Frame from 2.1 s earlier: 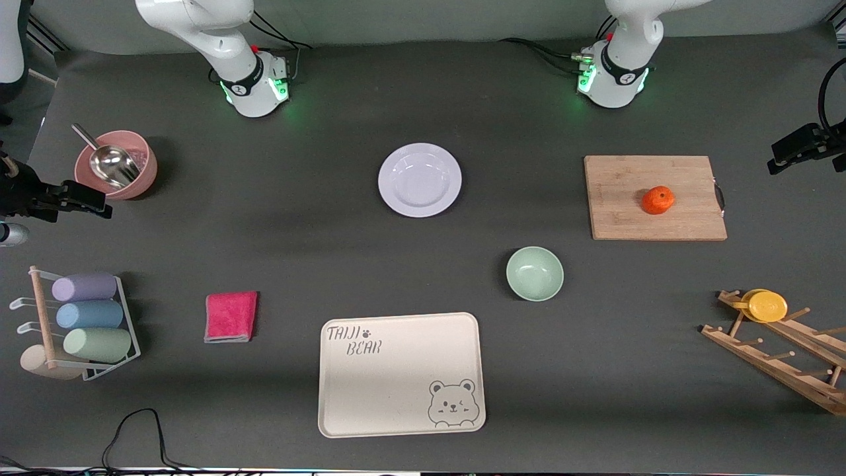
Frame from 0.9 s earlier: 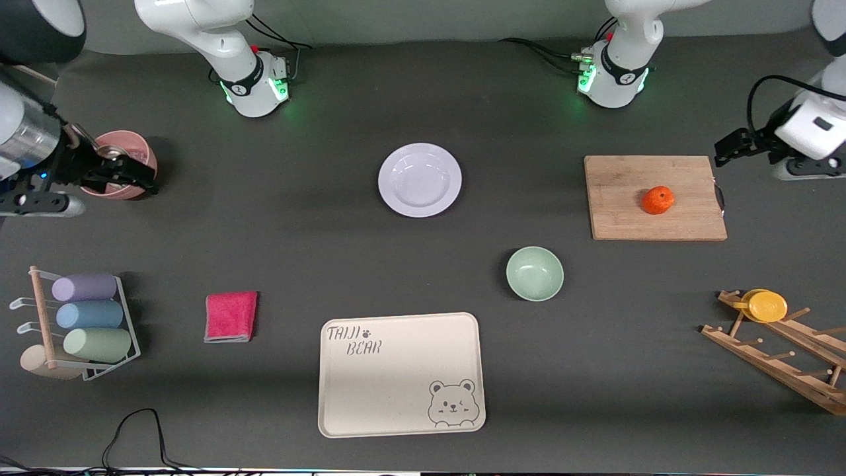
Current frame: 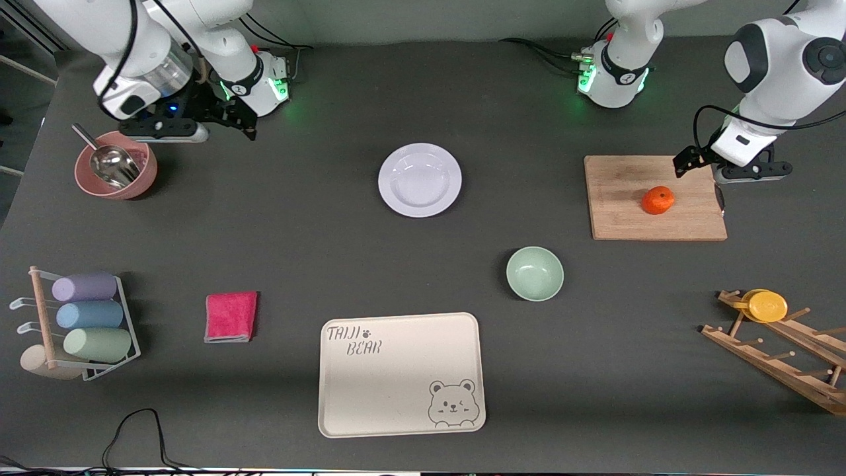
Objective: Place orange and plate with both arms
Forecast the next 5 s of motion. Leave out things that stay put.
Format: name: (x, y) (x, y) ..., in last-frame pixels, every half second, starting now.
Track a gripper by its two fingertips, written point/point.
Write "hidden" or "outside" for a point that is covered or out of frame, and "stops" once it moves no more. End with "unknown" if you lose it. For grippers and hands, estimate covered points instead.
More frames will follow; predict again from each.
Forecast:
orange: (658, 200) (658, 200) (658, 200) (659, 200) (660, 201) (667, 199) (678, 197) (627, 170) (534, 143) (475, 134) hidden
robot's left gripper: (677, 177)/(716, 174) (667, 187)/(702, 184) (657, 197)/(692, 194) (648, 201)/(681, 198) (647, 203)/(672, 201) (648, 204)/(672, 202) (661, 199)/(686, 196) (612, 174)/(641, 167) (514, 135)/(544, 127) (435, 139)/(461, 132) (418, 149)/(441, 143)
robot's right gripper: (210, 137)/(253, 137) (254, 135)/(290, 127) (288, 152)/(311, 136) (322, 170)/(331, 154) (336, 177)/(342, 161) (338, 179)/(343, 166) (342, 179)/(346, 170) stops

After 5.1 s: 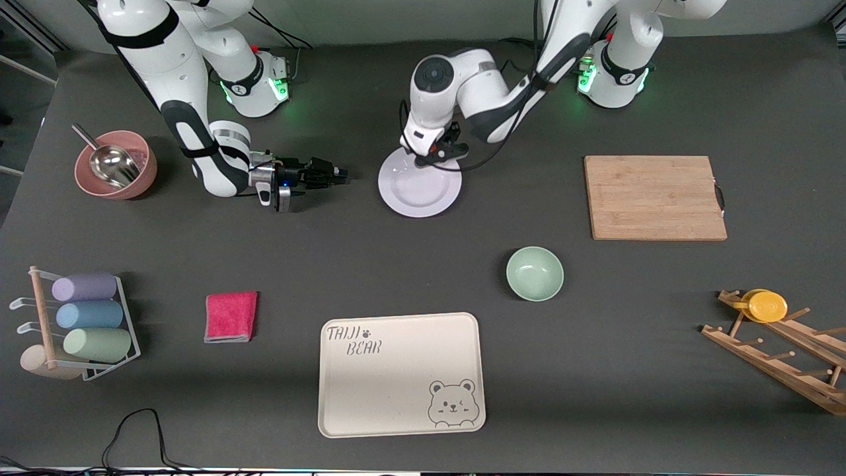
orange: hidden hidden hidden hidden hidden (416, 176) (417, 176) (418, 177) (418, 180) (415, 186) (413, 238)
pale lavender plate: (419, 180) (419, 180) (419, 180) (419, 180) (419, 180) (419, 180) (420, 180) (421, 180) (421, 183) (418, 190) (415, 243)
robot's left gripper: (416, 155)/(439, 148) (405, 177)/(427, 170) (404, 179)/(426, 172) (401, 182)/(432, 173) (417, 213)/(451, 201) (489, 237)/(528, 223) (630, 235)/(676, 220) (719, 218)/(769, 204) (773, 208)/(827, 197) (762, 195)/(818, 188) (738, 184)/(794, 180)
robot's right gripper: (345, 179)/(348, 173) (345, 181)/(348, 175) (346, 182)/(348, 176) (349, 183)/(351, 178) (355, 183)/(357, 177) (370, 185)/(373, 179) (383, 187)/(386, 181) (388, 185)/(389, 183) (389, 188)/(390, 187) (383, 192)/(384, 192) (369, 228)/(369, 228)

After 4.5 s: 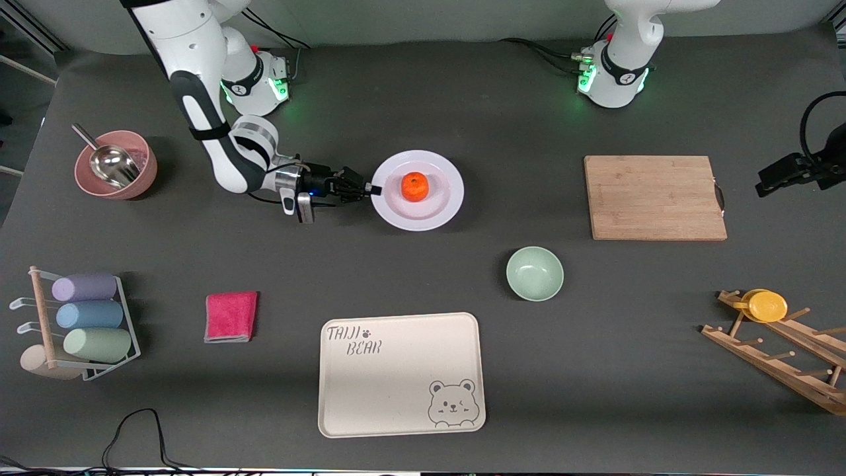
orange: (415, 186) (413, 243) (411, 300) (409, 338) (407, 342) (405, 347) stops
pale lavender plate: (418, 190) (415, 248) (413, 306) (411, 344) (409, 348) (408, 353) stops
robot's left gripper: (758, 195)/(814, 188) (736, 184)/(792, 180) (726, 182)/(782, 179) (725, 181)/(781, 178) (725, 180)/(781, 178) (723, 181)/(778, 178) (724, 183)/(780, 180) stops
robot's right gripper: (382, 193)/(382, 192) (370, 234)/(370, 233) (374, 306)/(374, 306) (368, 357)/(368, 356) (367, 359)/(368, 359) (369, 355)/(369, 355) (367, 355)/(370, 355) (360, 354)/(365, 353) (318, 361)/(326, 360) (225, 340)/(248, 331) (109, 277)/(142, 267)

